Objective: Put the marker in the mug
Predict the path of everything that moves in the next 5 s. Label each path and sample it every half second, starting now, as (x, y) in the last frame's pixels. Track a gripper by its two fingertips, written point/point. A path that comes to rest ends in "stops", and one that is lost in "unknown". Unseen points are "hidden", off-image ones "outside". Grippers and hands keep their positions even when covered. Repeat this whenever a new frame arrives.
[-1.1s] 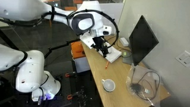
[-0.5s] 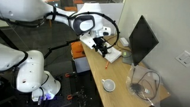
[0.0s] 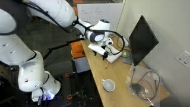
orange marker: (107, 64) (107, 64) (107, 64) (107, 64) (107, 64) (108, 64) (111, 65) (110, 73) (101, 83) (102, 86) (105, 86)
gripper: (103, 59)/(96, 55) (105, 65)/(98, 63) (109, 66)/(102, 63) (109, 65)/(104, 64) (108, 65)/(105, 64) (108, 63)/(107, 63) (112, 65)/(111, 64) (114, 71)/(112, 70) (102, 82)/(101, 81) (105, 86)/(103, 84) (107, 85)/(105, 84)

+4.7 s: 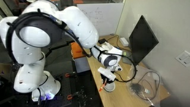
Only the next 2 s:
orange marker: (103, 85) (106, 86) (107, 86) stops
gripper: (106, 85)/(104, 84) (108, 86)/(106, 85) (107, 87)/(106, 86) (111, 85)/(108, 83) (115, 78)/(107, 74)

